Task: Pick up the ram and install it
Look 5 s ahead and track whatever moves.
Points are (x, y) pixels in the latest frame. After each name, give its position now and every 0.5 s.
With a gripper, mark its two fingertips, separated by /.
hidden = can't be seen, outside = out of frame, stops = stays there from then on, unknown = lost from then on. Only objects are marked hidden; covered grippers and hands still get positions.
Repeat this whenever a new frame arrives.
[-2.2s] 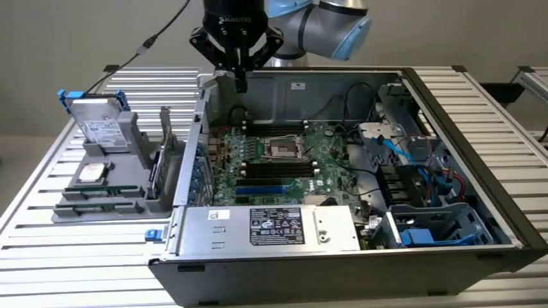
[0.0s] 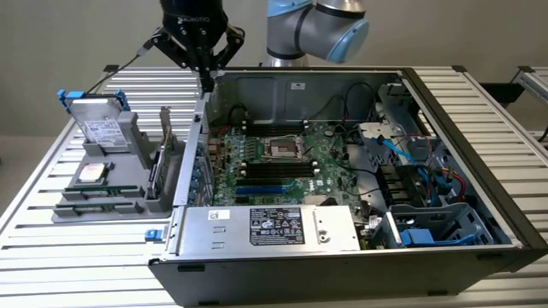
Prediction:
gripper: (209, 88)/(209, 88) (195, 89)/(195, 89) (181, 89)/(181, 89) (167, 90)/(166, 90) (153, 91)/(153, 91) (140, 93)/(140, 93) (127, 96)/(126, 96) (113, 99)/(113, 99) (100, 103)/(100, 103) (94, 109)/(93, 109) (88, 116)/(88, 116)

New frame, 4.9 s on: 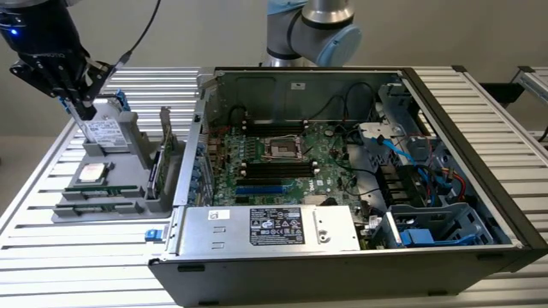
gripper: (89, 115)/(89, 115) (84, 121)/(84, 121) (84, 121)/(84, 121) (84, 121)/(84, 121) (84, 121)/(84, 121) (84, 123)/(84, 123) (84, 125)/(84, 125) (85, 127)/(84, 127) stops

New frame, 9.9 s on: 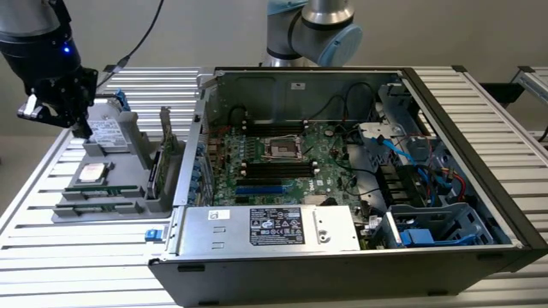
gripper: (83, 135)/(83, 135) (82, 136)/(82, 137) (81, 138)/(81, 138) (83, 135)/(79, 141) (85, 136)/(79, 145) (86, 141)/(80, 149) (86, 146)/(81, 155) (86, 152)/(80, 162) (85, 159)/(80, 168) (85, 167)/(79, 176) (84, 172)/(80, 182)

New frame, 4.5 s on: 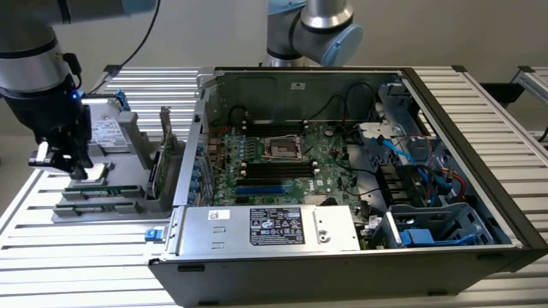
gripper: (85, 167)/(79, 176) (84, 172)/(80, 182) (85, 178)/(80, 188) (85, 184)/(81, 194) (88, 187)/(83, 197) (91, 189)/(87, 199) (93, 192)/(89, 202) (95, 195)/(92, 205) (97, 198)/(94, 208) (99, 201)/(97, 211) (102, 203)/(99, 213)

